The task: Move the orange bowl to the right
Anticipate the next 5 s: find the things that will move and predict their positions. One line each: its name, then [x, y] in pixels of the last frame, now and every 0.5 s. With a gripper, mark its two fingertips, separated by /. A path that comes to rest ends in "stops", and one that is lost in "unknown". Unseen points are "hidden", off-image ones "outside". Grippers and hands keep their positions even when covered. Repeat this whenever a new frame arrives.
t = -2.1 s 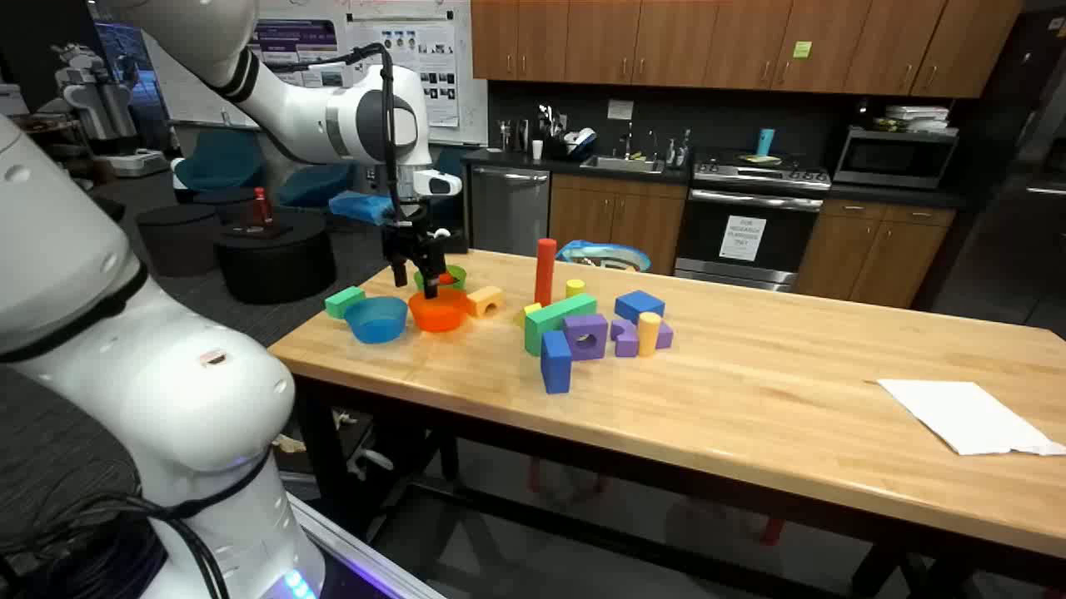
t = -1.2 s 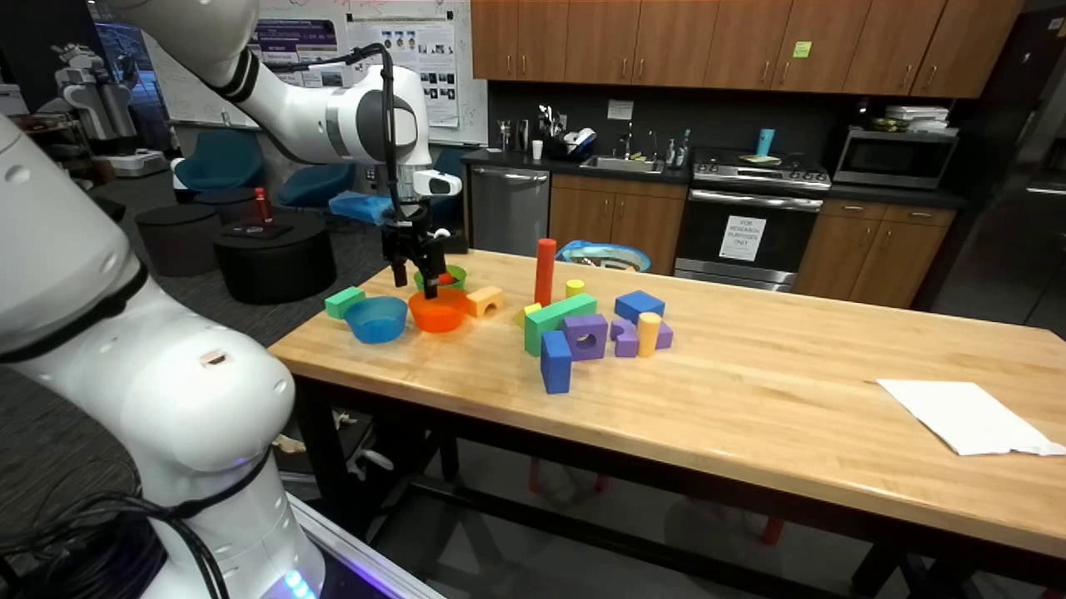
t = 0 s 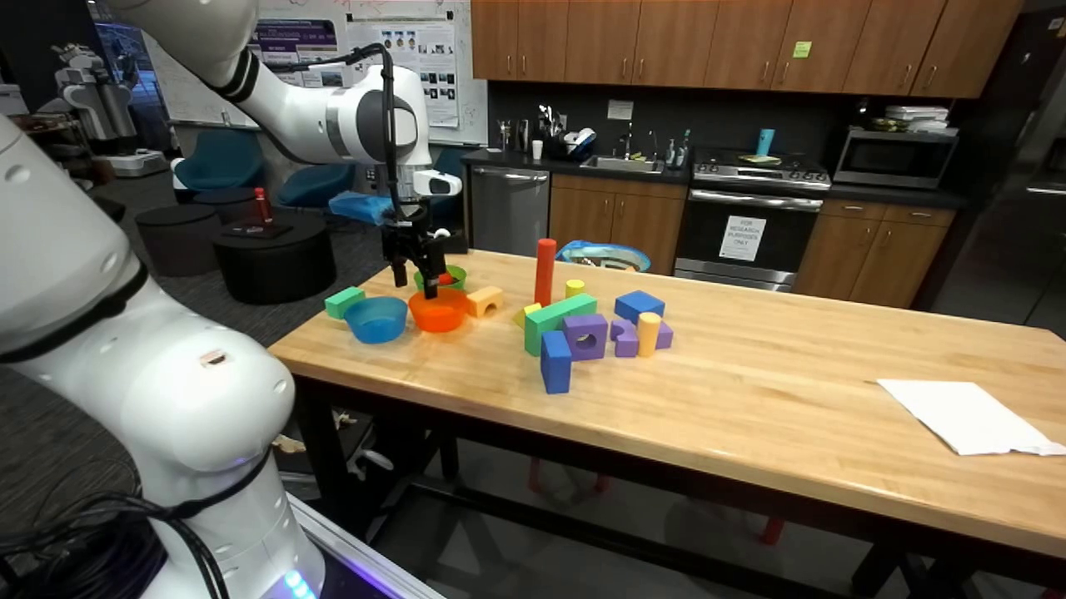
orange bowl: [438, 310] [438, 310] [438, 310] [438, 310] [438, 310] [438, 310] [439, 310] [442, 311] [440, 308] [437, 281] [459, 256]
gripper: [431, 299]/[403, 288] [430, 299]/[403, 288] [429, 296]/[398, 287] [452, 296]/[421, 286] [473, 300]/[443, 289] [476, 317]/[445, 304] [474, 326]/[453, 316] [466, 323]/[463, 321] [463, 316]/[462, 316] [458, 287]/[457, 286] [477, 242]/[476, 242]

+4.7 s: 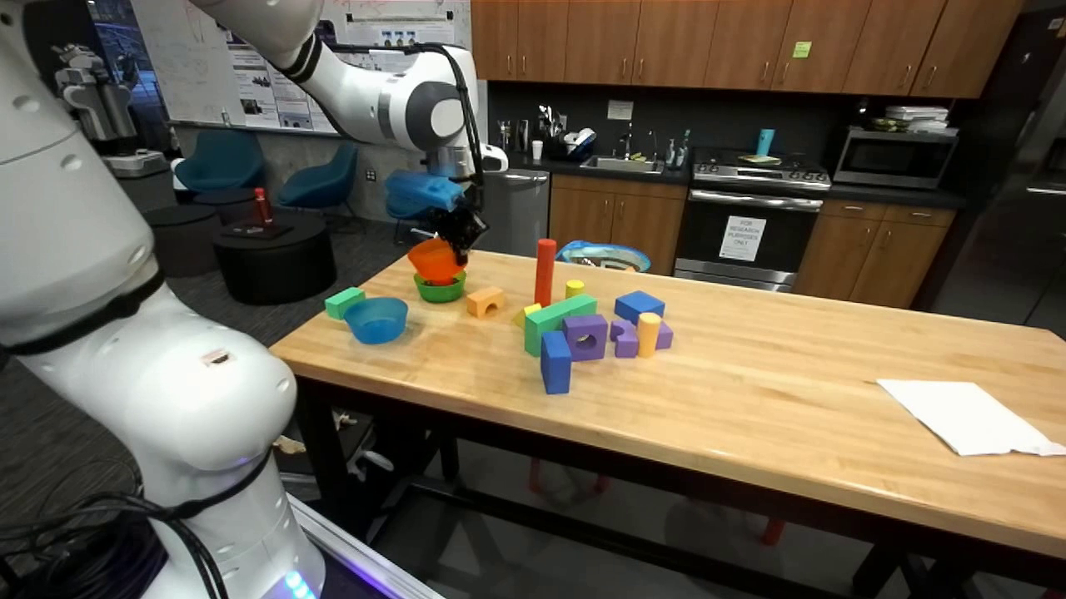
orange bowl: [436, 261] [478, 252] [520, 242] [562, 242] [601, 267] [626, 283] [642, 298] [657, 316] [671, 334] [674, 357] [673, 367]
gripper: [463, 262]/[461, 262] [495, 236]/[494, 235] [531, 241]/[531, 240] [563, 260]/[563, 258] [592, 292]/[592, 291] [612, 308]/[613, 306] [625, 317]/[627, 315] [639, 330]/[640, 329] [651, 352]/[652, 351] [652, 379]/[653, 378] [649, 384]/[655, 377]

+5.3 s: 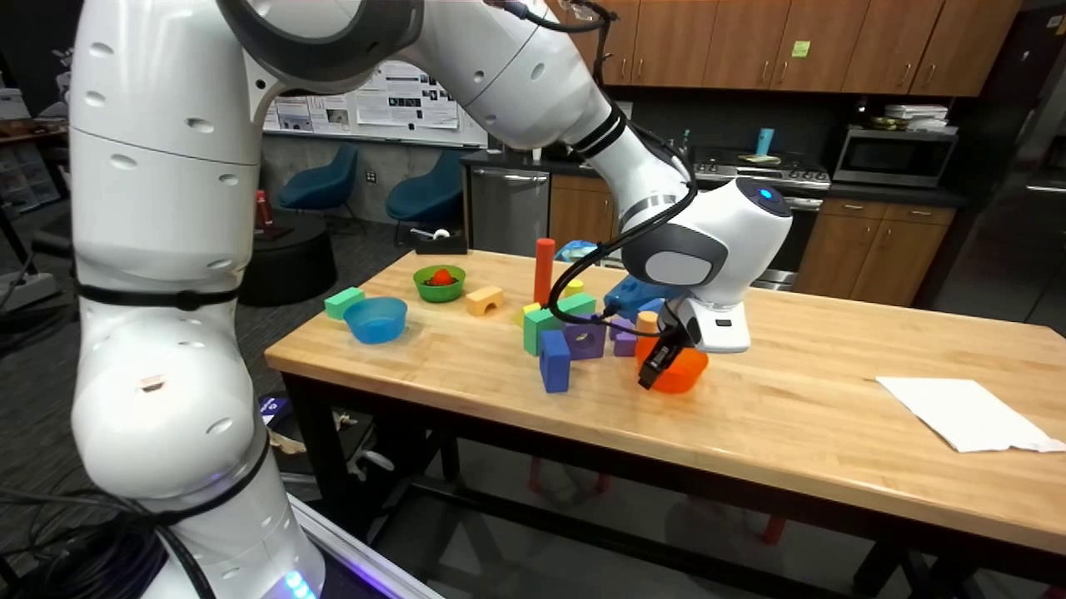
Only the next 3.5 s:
gripper: [643, 385]/[655, 369] [641, 361]/[661, 327] [595, 318]/[603, 278] [535, 278]/[528, 243] [496, 261]/[477, 237] [469, 262]/[439, 251] [469, 262]/[429, 261] [475, 279]/[434, 277]

